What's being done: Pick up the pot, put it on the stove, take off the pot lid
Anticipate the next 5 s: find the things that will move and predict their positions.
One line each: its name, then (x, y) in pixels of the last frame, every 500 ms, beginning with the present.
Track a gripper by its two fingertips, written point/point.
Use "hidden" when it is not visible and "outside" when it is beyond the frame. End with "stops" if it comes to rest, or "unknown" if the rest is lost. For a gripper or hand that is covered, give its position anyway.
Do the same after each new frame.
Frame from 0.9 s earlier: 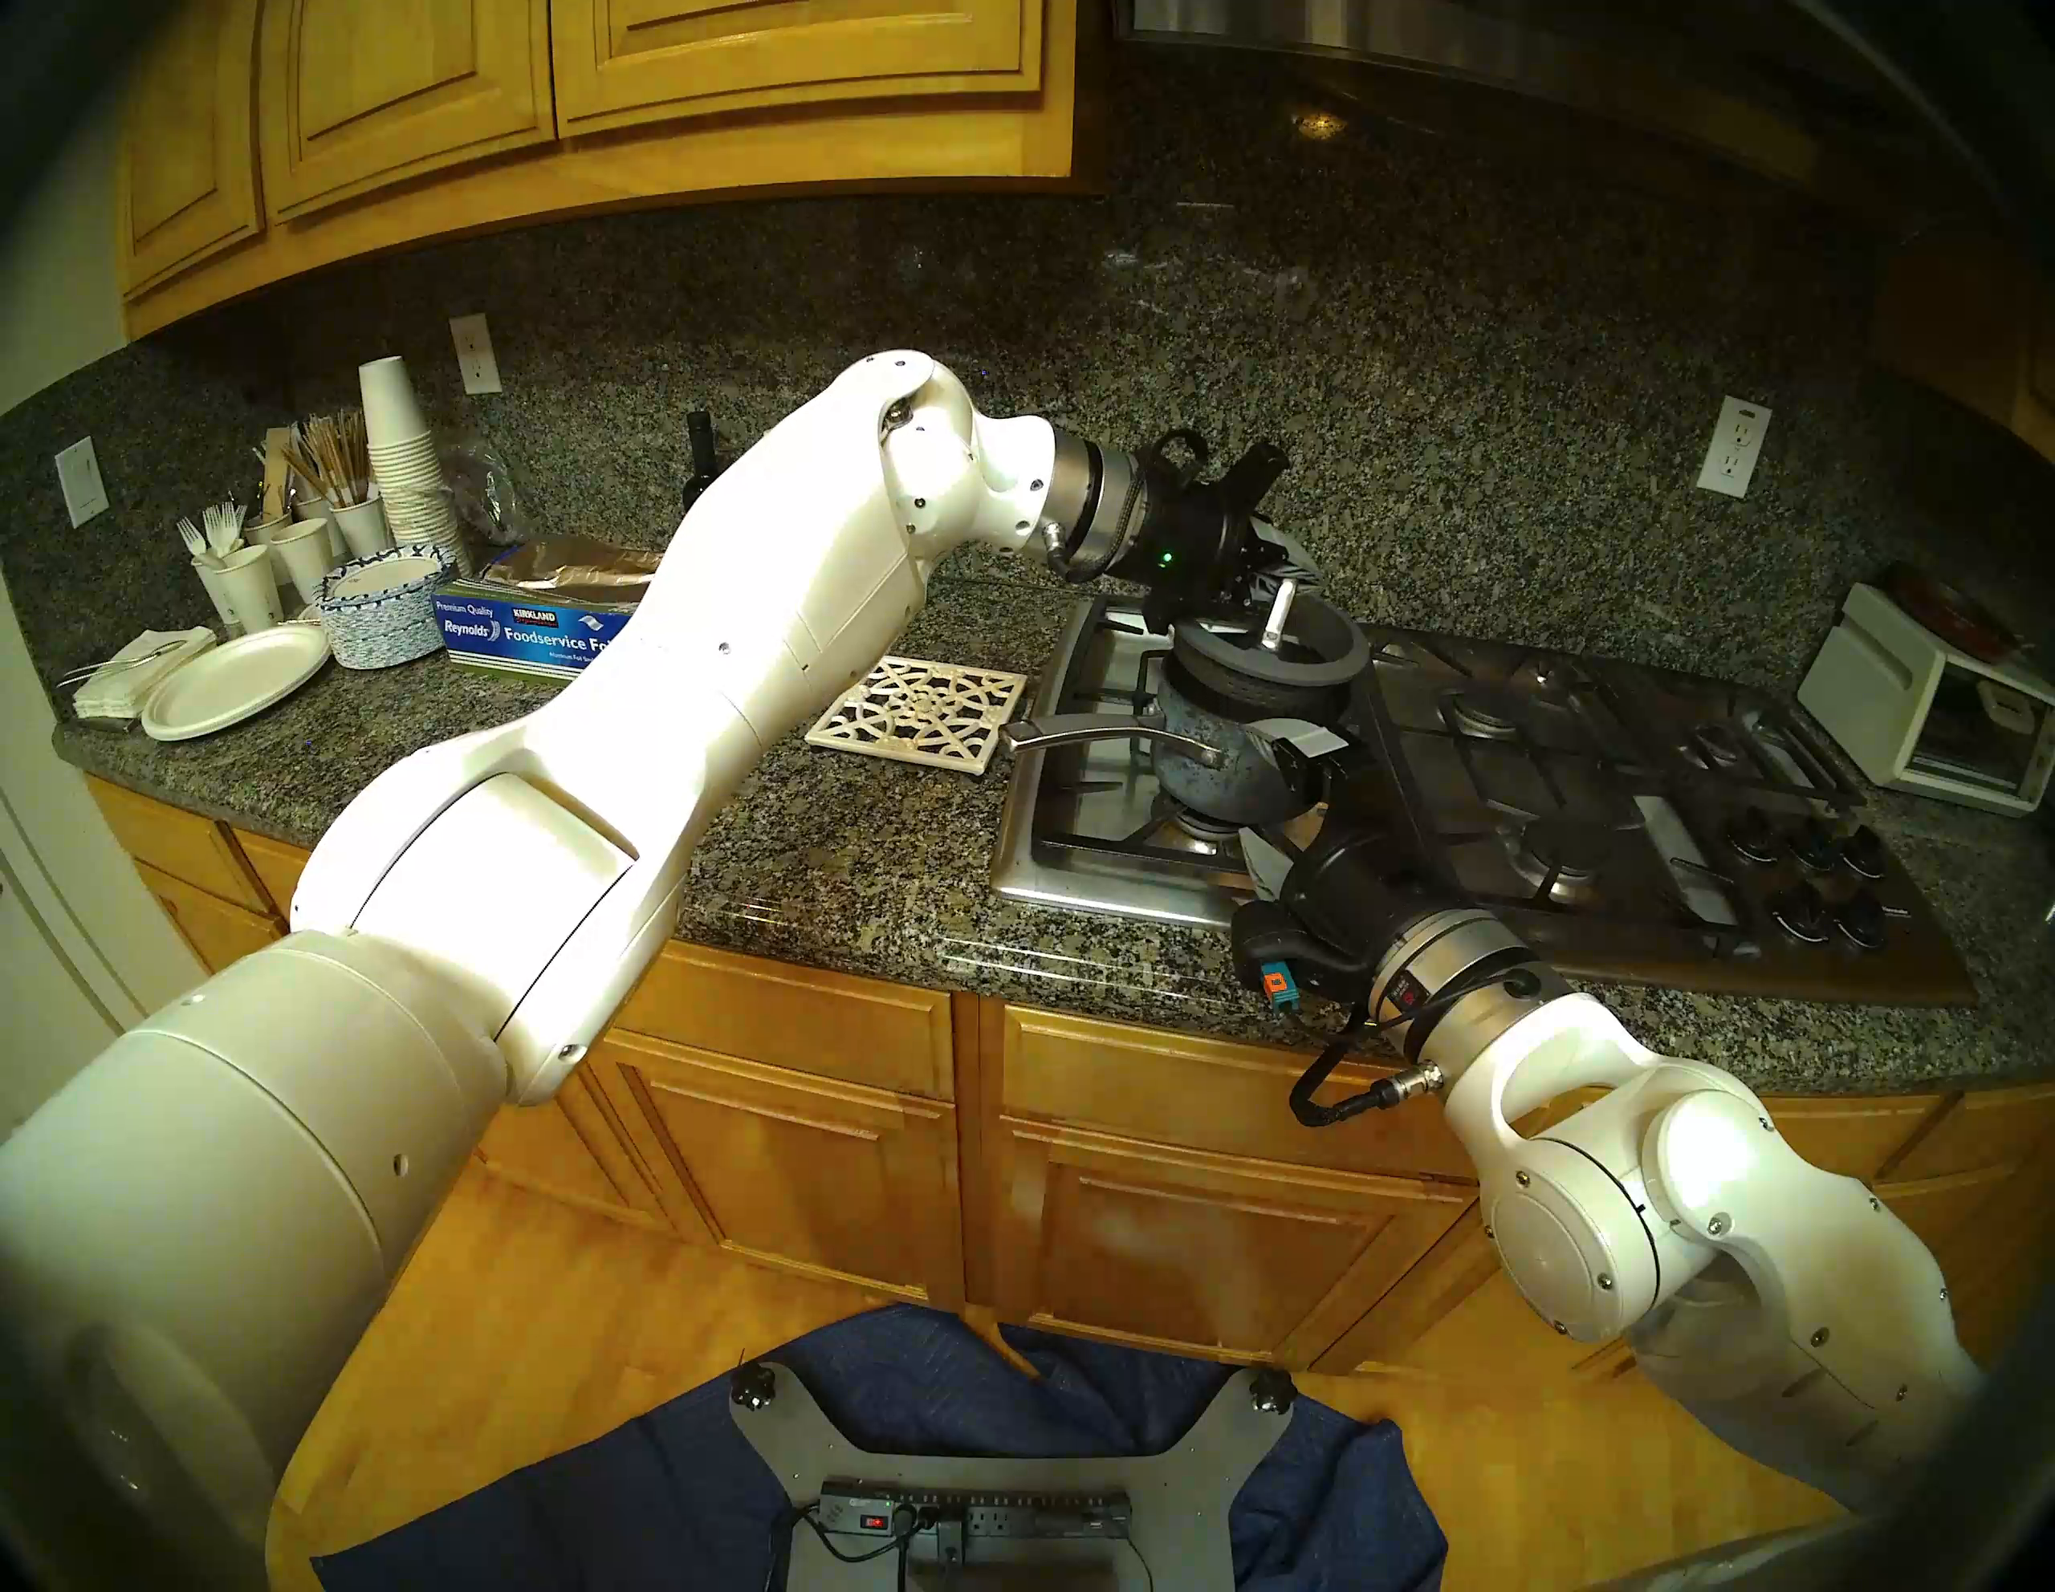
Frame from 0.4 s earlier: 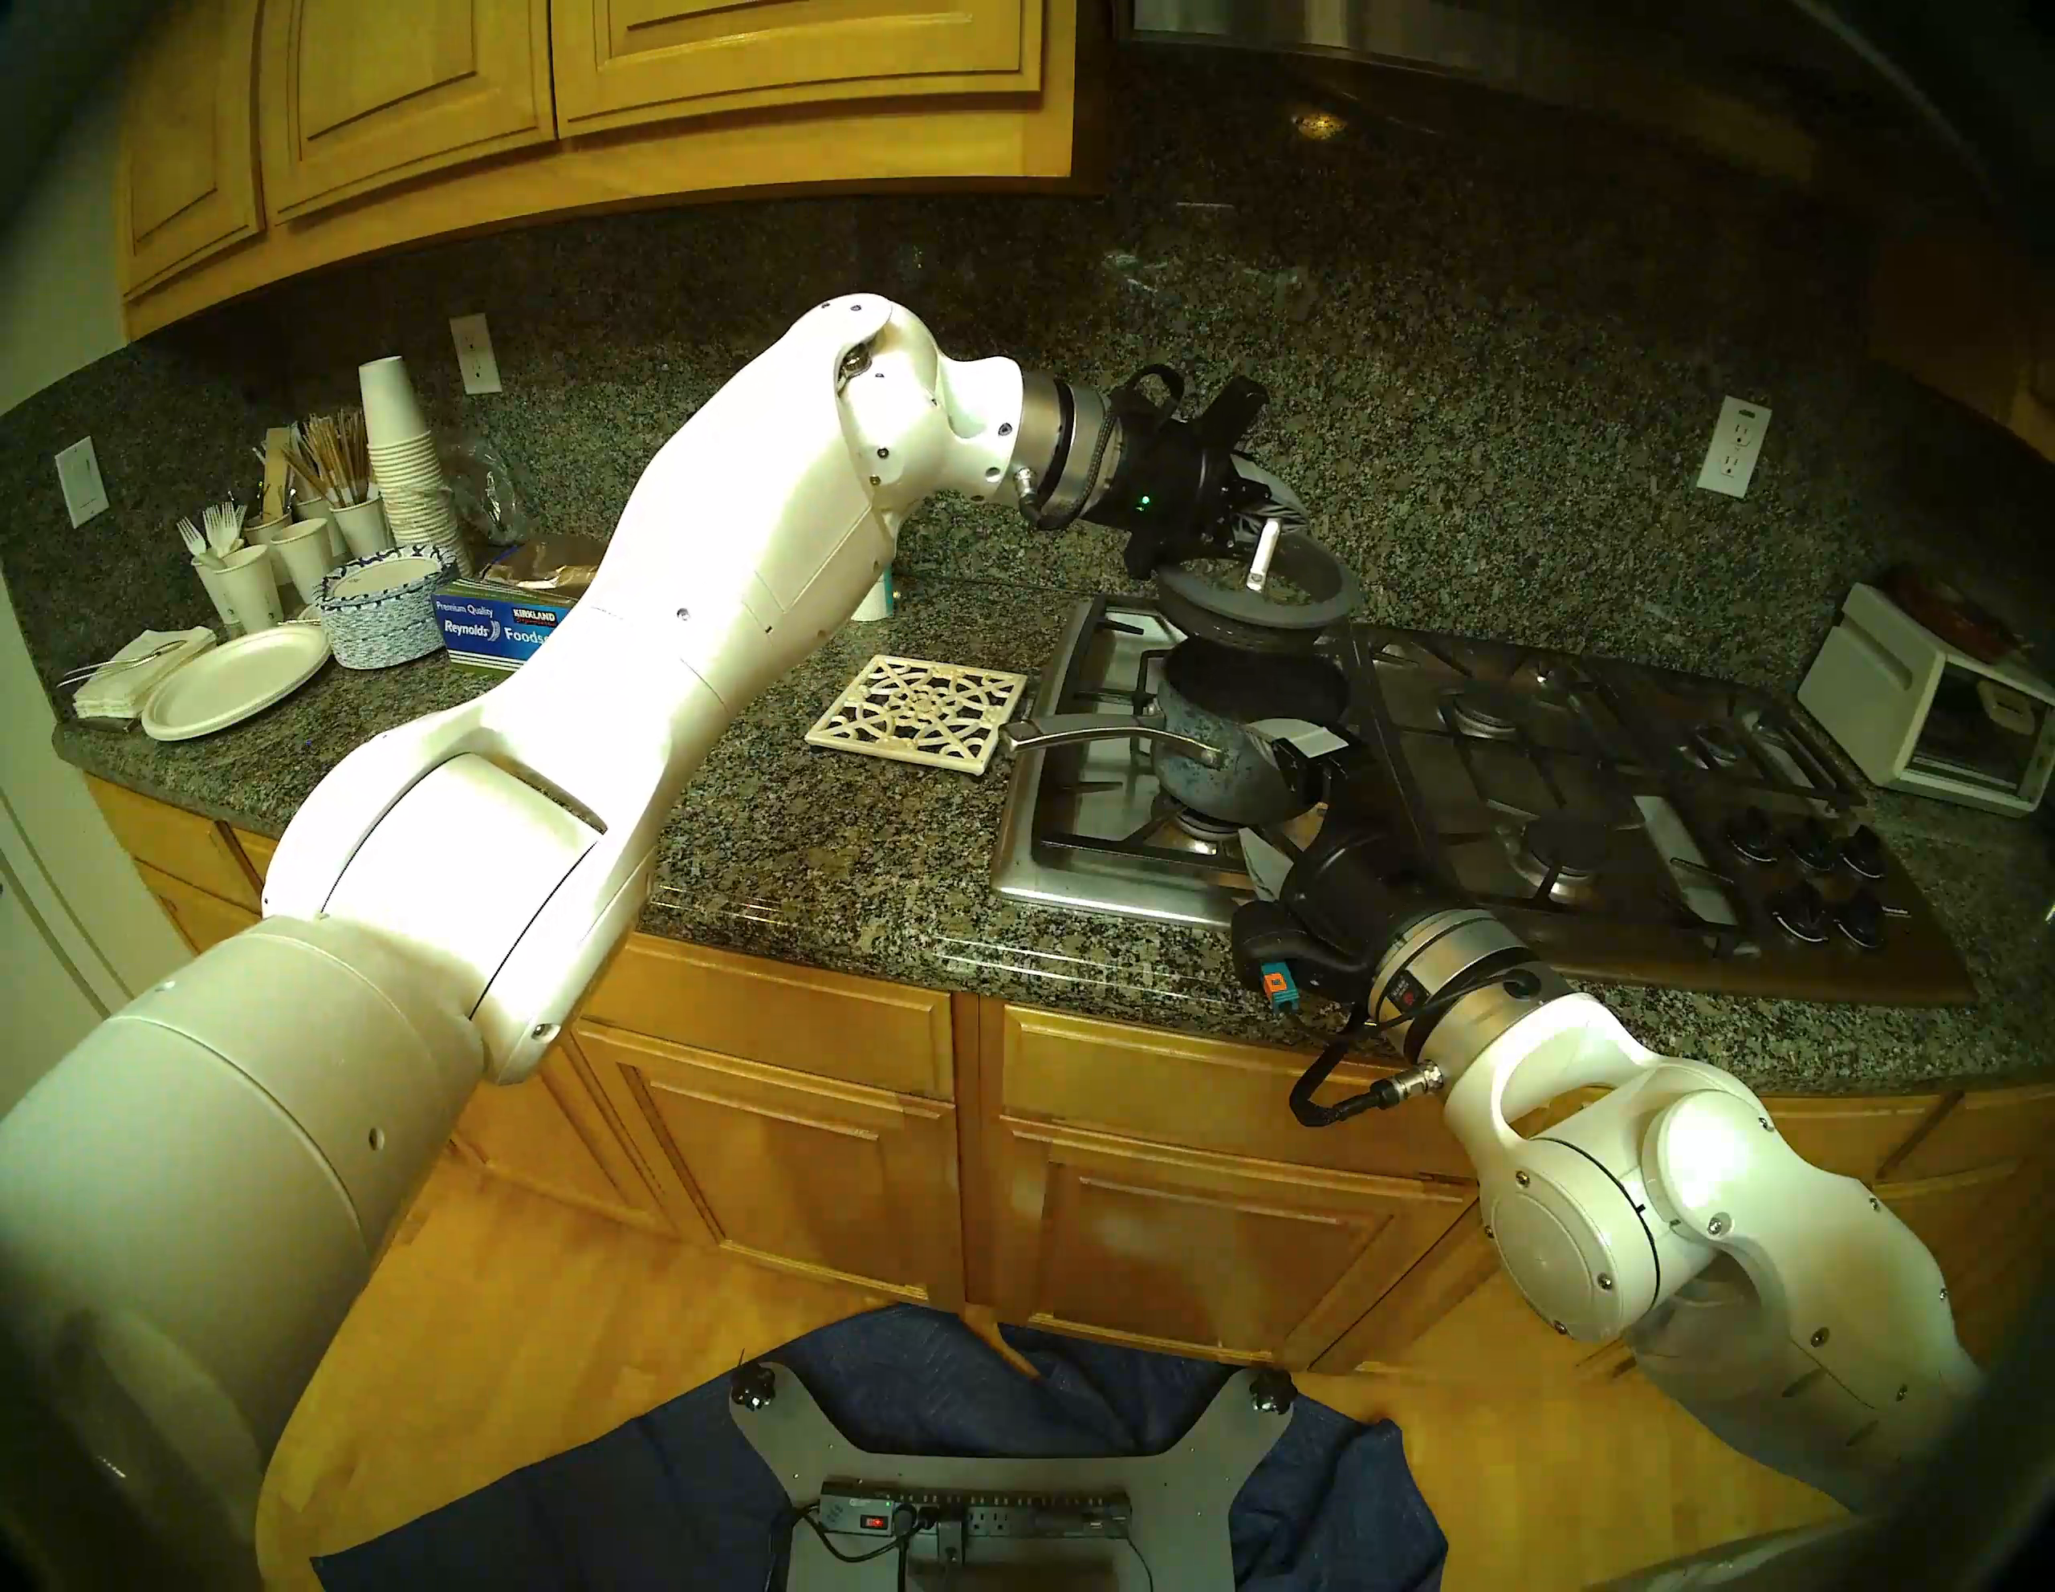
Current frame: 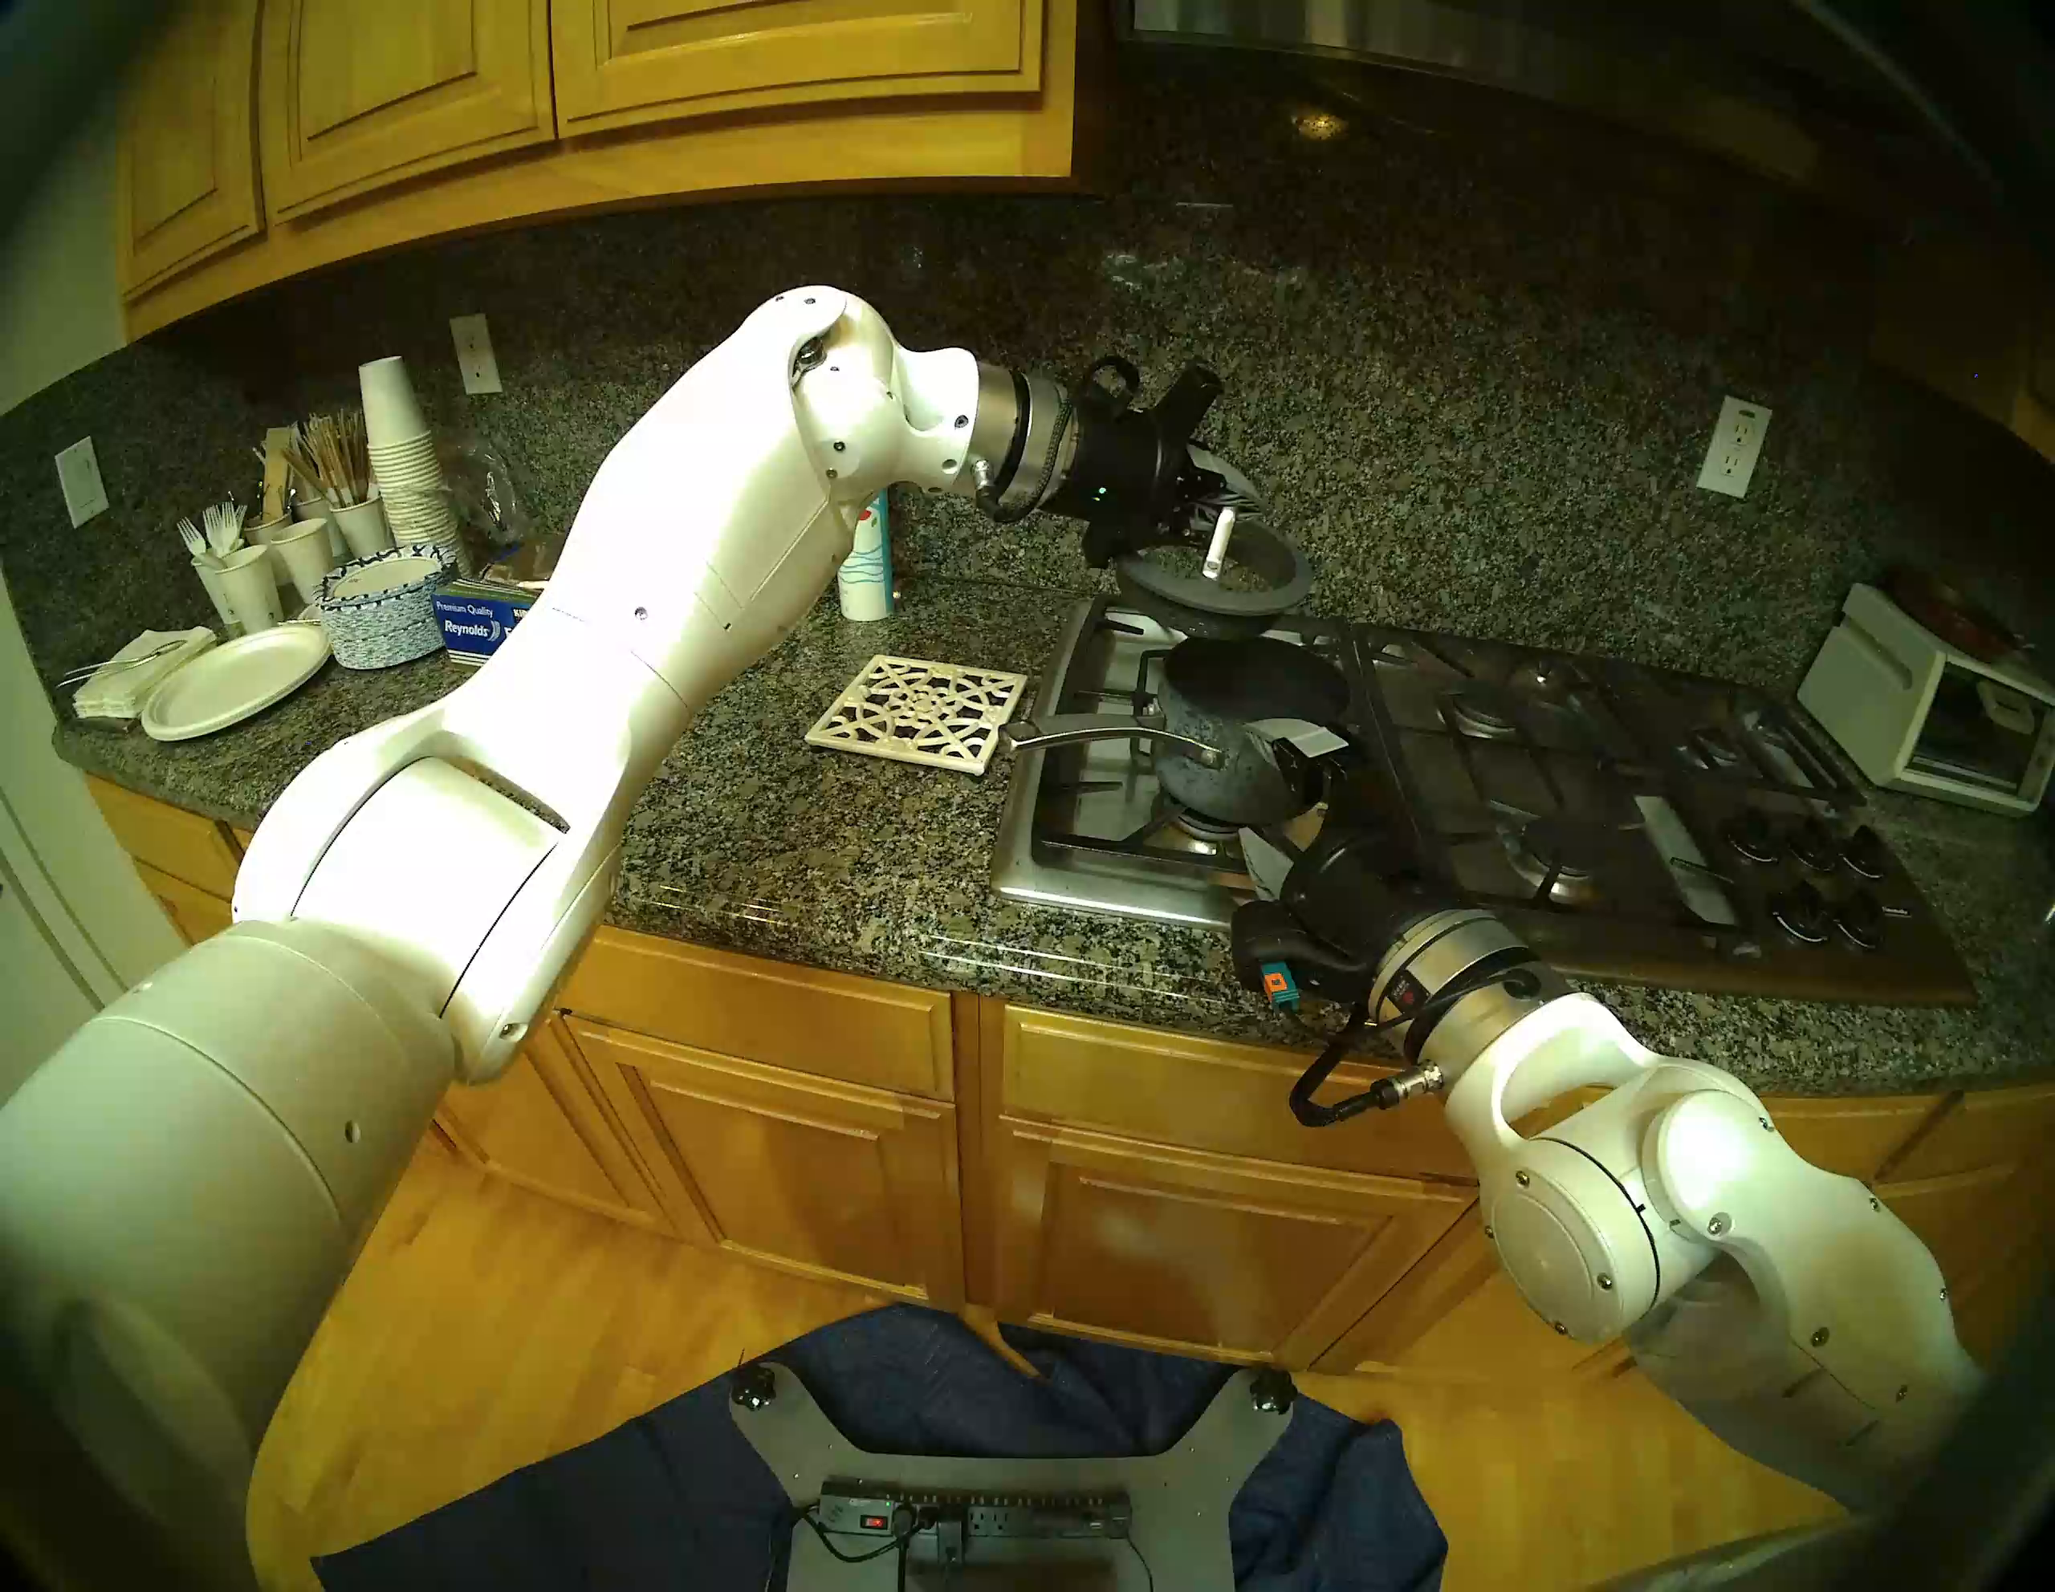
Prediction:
grey glass pot lid: (1211, 565) (1146, 575) (1089, 587) (1037, 587) (982, 594) (960, 619) (950, 648) (944, 669) (936, 676) (932, 682) (926, 689)
robot's left gripper: (1231, 488)/(1234, 484) (1163, 494)/(1165, 491) (1106, 507)/(1108, 504) (1046, 515)/(1048, 513) (984, 523)/(985, 520) (955, 549)/(957, 545) (935, 588)/(937, 585) (941, 604)/(942, 601) (932, 613)/(933, 611) (926, 618)/(927, 615) (915, 627)/(917, 624)

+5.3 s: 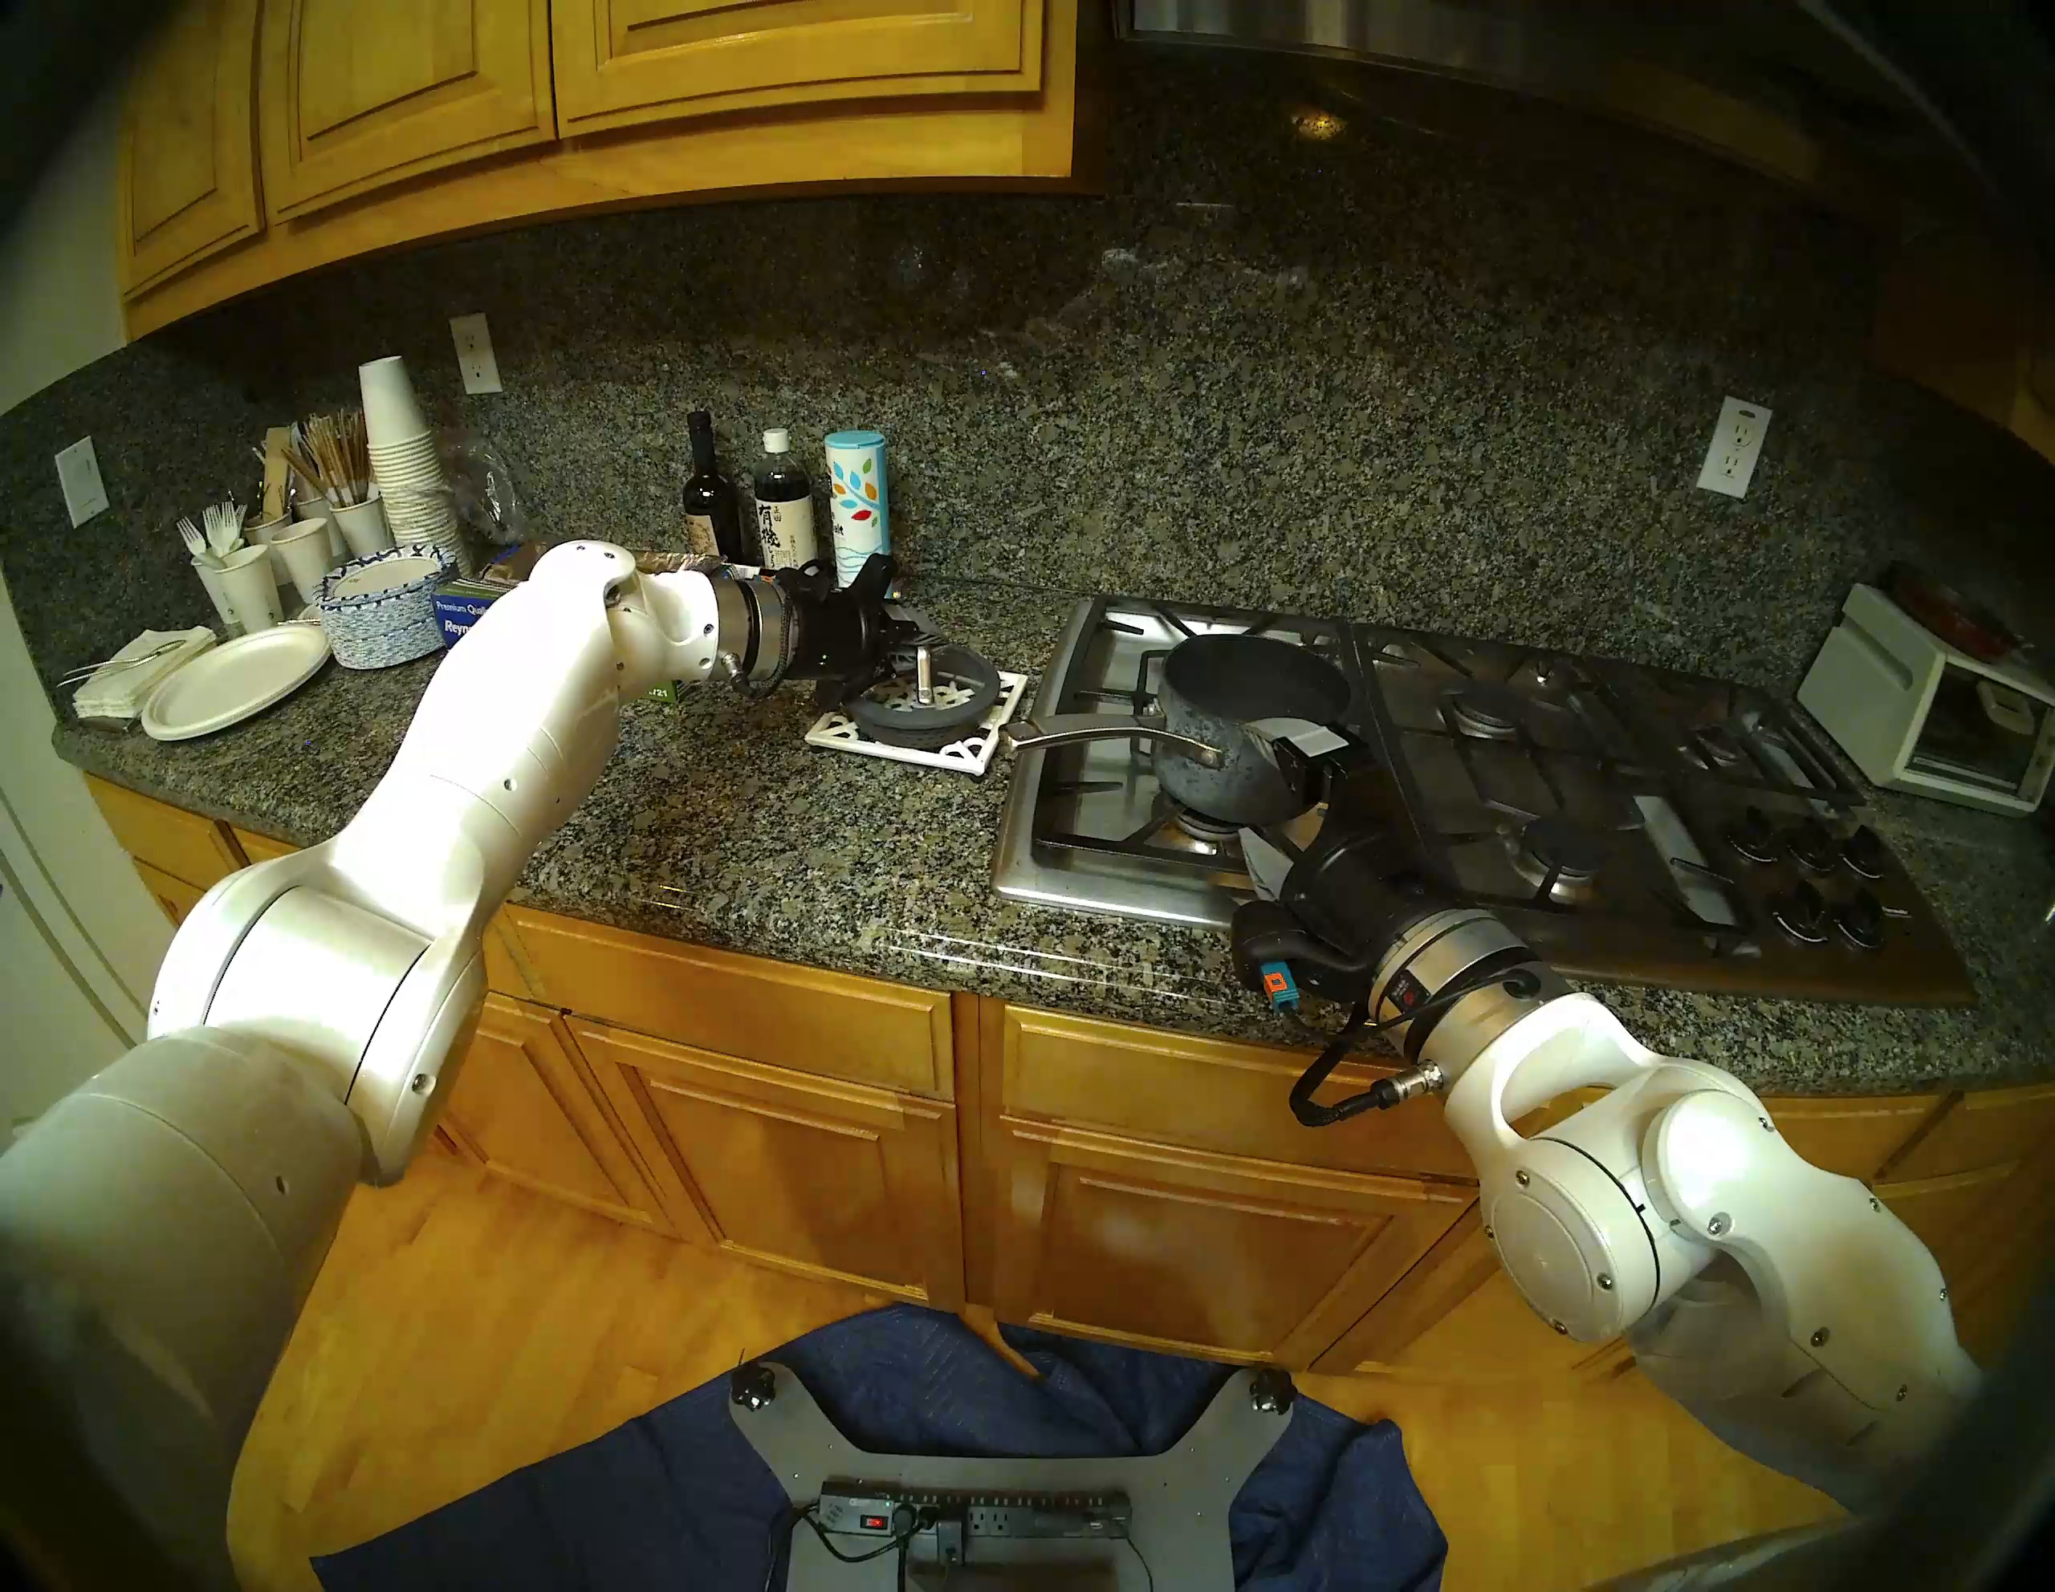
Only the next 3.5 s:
robot's left gripper: (913, 633)/(914, 630) (922, 632)/(933, 608) (906, 660)/(941, 592) (882, 643)/(922, 577) (873, 590)/(916, 521) (874, 557)/(919, 483) (905, 521)/(947, 436) (915, 484)/(951, 387)

